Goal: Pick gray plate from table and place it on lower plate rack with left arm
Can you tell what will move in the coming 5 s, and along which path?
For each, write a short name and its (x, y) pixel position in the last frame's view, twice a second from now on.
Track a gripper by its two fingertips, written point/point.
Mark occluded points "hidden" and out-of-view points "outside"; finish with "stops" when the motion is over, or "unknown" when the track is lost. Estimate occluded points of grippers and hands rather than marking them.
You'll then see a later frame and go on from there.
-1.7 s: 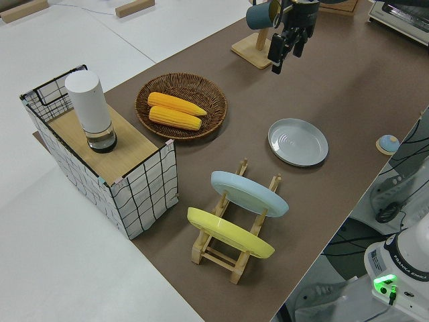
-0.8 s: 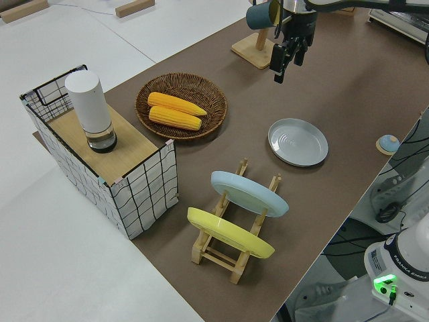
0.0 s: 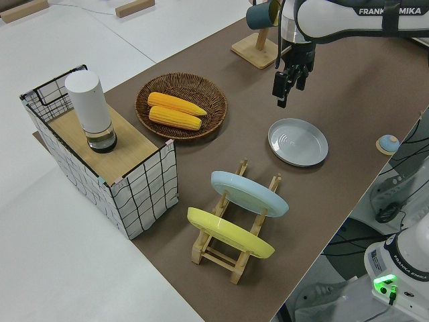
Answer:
robot gripper: (282, 106)/(300, 89) (283, 125)/(302, 108) (282, 137)/(300, 121) (280, 149)/(298, 132) (278, 160)/(296, 144) (278, 163)/(293, 149) (279, 163)/(289, 153) (281, 160)/(283, 156) (278, 162)/(280, 159) (278, 163)/(280, 159) (282, 158)/(284, 154)

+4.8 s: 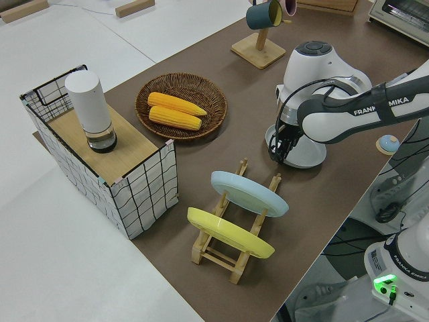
gray plate: (296, 146) (301, 141) (305, 136) (307, 133) (309, 131) (308, 131) (297, 143) (289, 149) (282, 155) (276, 159) (272, 161)
robot gripper: (279, 162)/(281, 159) (286, 151)/(288, 148) (293, 141)/(295, 137) (296, 135)/(299, 131) (300, 129)/(303, 125) (302, 126)/(305, 123) (297, 134)/(299, 131) (291, 140)/(293, 137) (285, 146)/(287, 143) (281, 151)/(283, 147) (277, 153)/(280, 148)

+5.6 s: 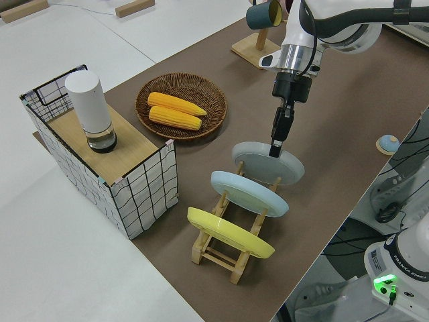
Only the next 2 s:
robot gripper: (273, 156)/(277, 150) (280, 133)/(285, 124) (287, 110)/(293, 97) (293, 89)/(301, 73) (292, 77)/(306, 61)

